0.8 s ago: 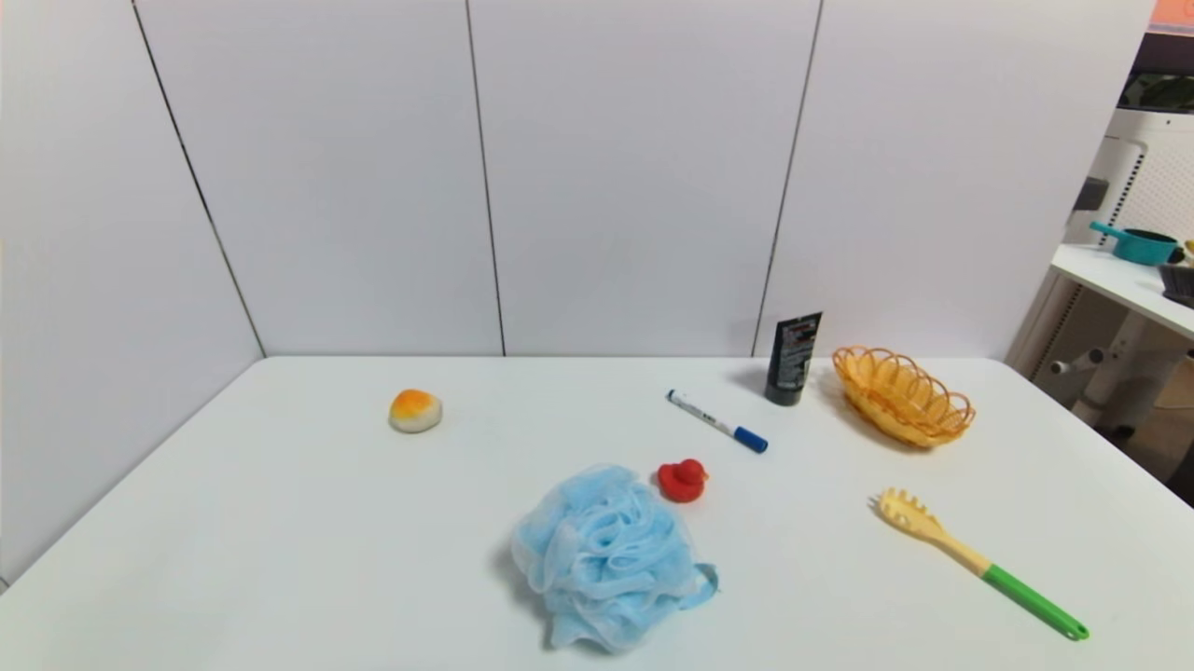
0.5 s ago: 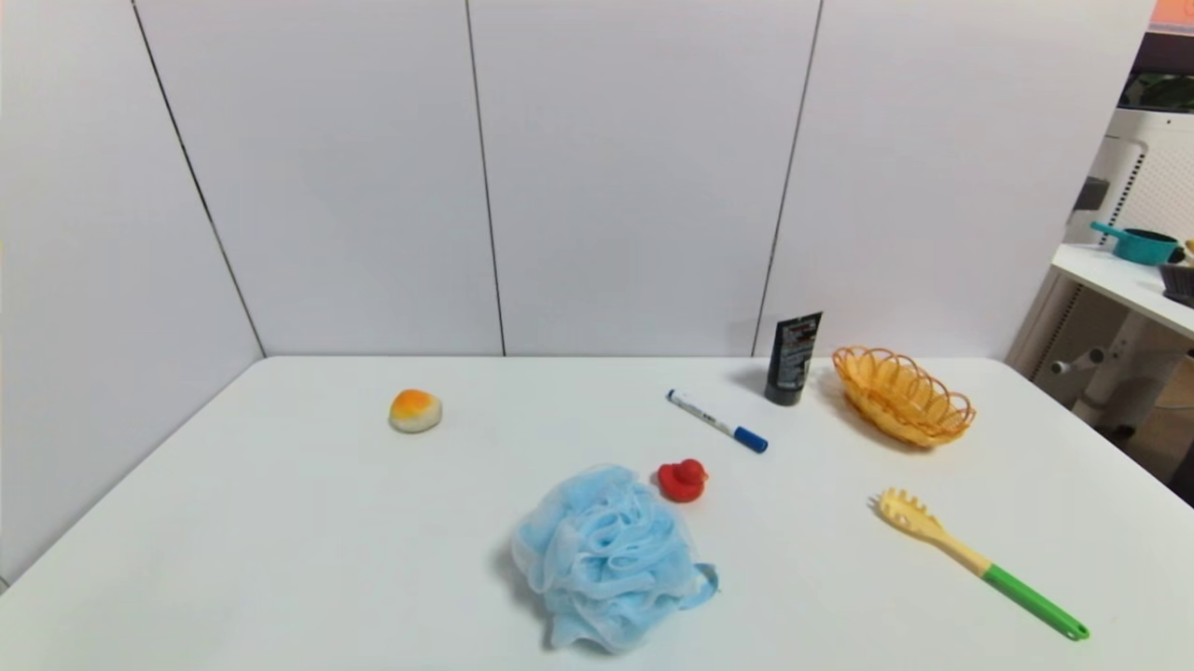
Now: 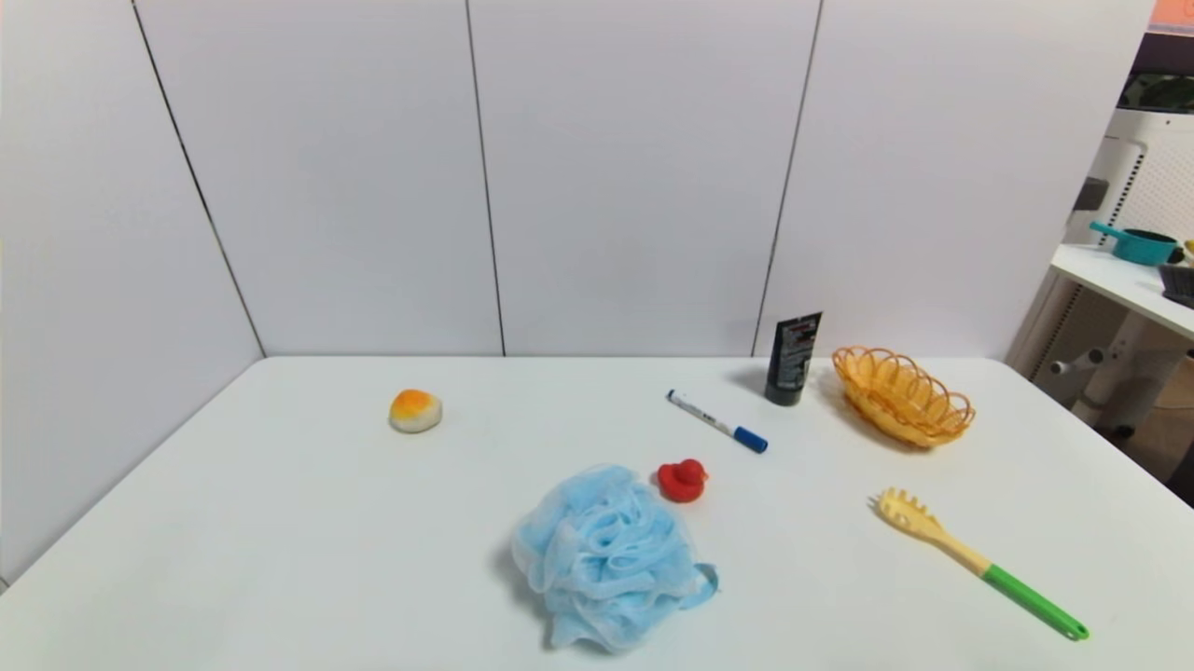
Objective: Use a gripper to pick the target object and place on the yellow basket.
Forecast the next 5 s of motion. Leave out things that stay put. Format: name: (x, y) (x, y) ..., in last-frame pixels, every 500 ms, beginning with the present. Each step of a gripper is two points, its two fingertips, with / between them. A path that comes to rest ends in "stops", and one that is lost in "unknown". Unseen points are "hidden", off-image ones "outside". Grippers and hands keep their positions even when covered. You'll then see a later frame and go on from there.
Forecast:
light blue bath sponge: (608, 557) (608, 557) (608, 557) (608, 557) (608, 557) (603, 557) (594, 558) (580, 559) (569, 559) (573, 501) (796, 298)
robot's right gripper: outside outside (758, 112)/(831, 82) (597, 398)/(635, 331) (612, 542)/(622, 445) (632, 607)/(626, 495) (609, 606)/(604, 497) (592, 618)/(591, 513) (586, 590)/(587, 527) (593, 516)/(596, 496) (801, 311)/(807, 301)

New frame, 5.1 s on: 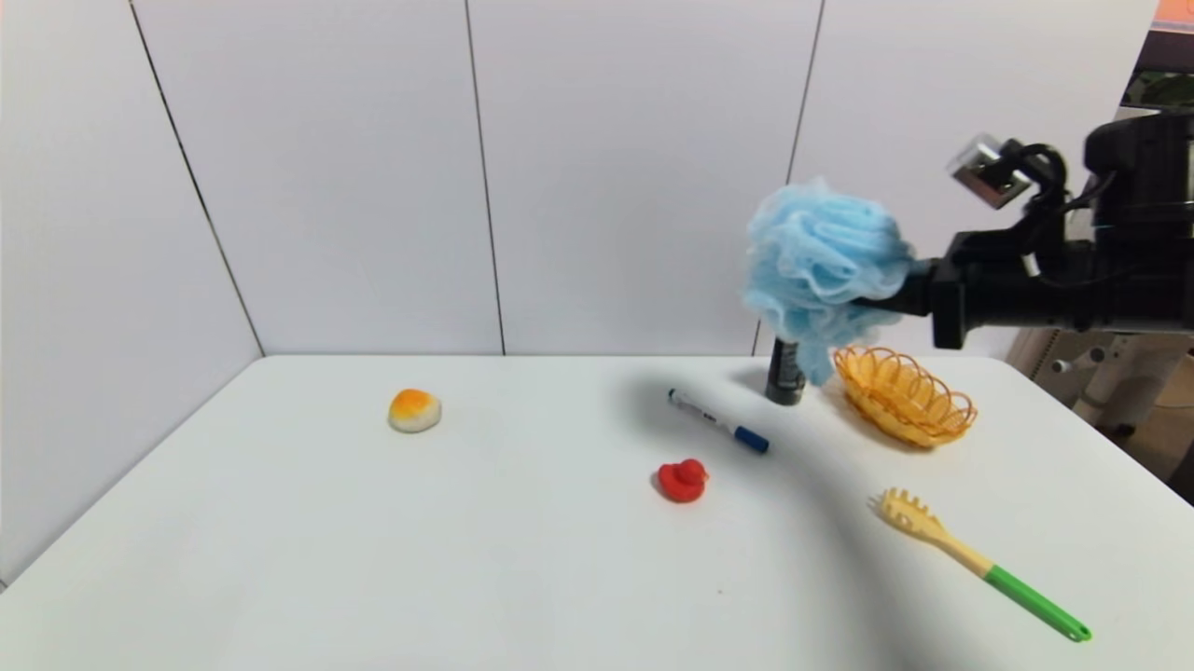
light blue bath sponge: (826, 270) (948, 272) (937, 303) (905, 326) (885, 344) (879, 348) (882, 355) stops
robot's right gripper: (835, 295)/(842, 286) (987, 283)/(997, 278) (947, 321)/(956, 316) (913, 344)/(921, 340) (894, 357)/(914, 346) (900, 339)/(935, 319) (962, 283)/(1011, 254) (1060, 250)/(1120, 214) outside outside outside

